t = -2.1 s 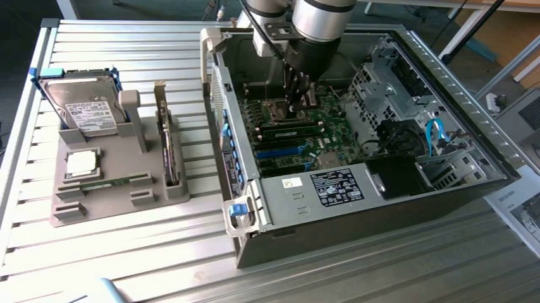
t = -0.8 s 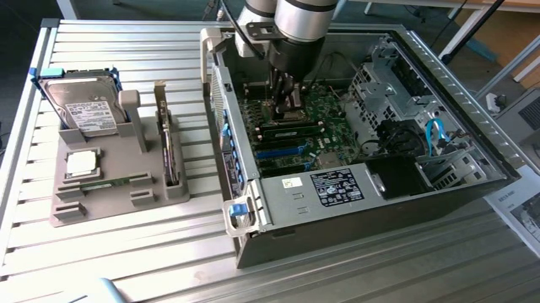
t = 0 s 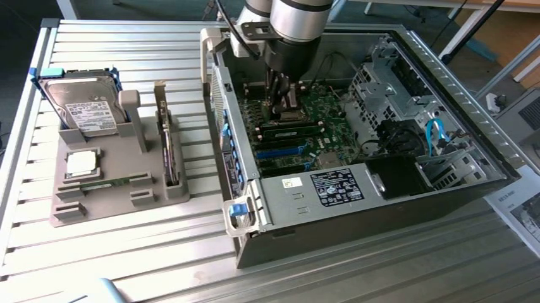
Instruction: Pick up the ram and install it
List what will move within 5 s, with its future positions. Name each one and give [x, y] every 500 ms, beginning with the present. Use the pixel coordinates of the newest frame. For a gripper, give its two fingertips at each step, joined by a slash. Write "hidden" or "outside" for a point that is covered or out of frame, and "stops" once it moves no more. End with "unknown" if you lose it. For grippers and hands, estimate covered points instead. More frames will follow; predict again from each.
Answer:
gripper: [264, 153]/[264, 153] [264, 154]/[264, 154] [264, 157]/[264, 157] [263, 162]/[263, 162] [263, 164]/[263, 164] [263, 165]/[263, 166] stops

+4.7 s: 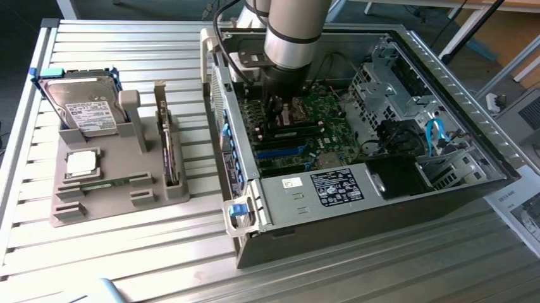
gripper: [263, 169]/[263, 169] [262, 169]/[262, 169] [263, 168]/[263, 168] [263, 167]/[263, 167] [263, 163]/[263, 163] [264, 159]/[264, 159] [264, 152]/[264, 153] [265, 147]/[265, 147] [265, 144]/[265, 145] [267, 144]/[267, 145] [276, 145]/[276, 145]

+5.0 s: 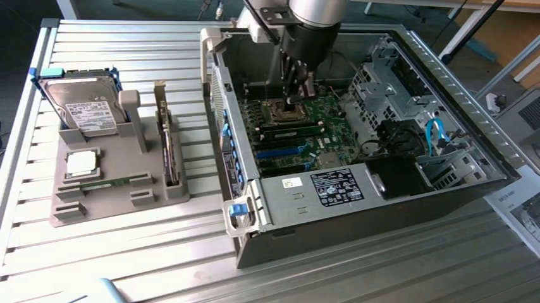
gripper: [276, 145]/[276, 145] [288, 145]/[288, 145] [297, 145]/[297, 145] [306, 146]/[306, 146] [306, 145]/[306, 146] [308, 141]/[308, 141] [309, 135]/[309, 135] [312, 125]/[312, 125] [313, 119]/[313, 120] stops

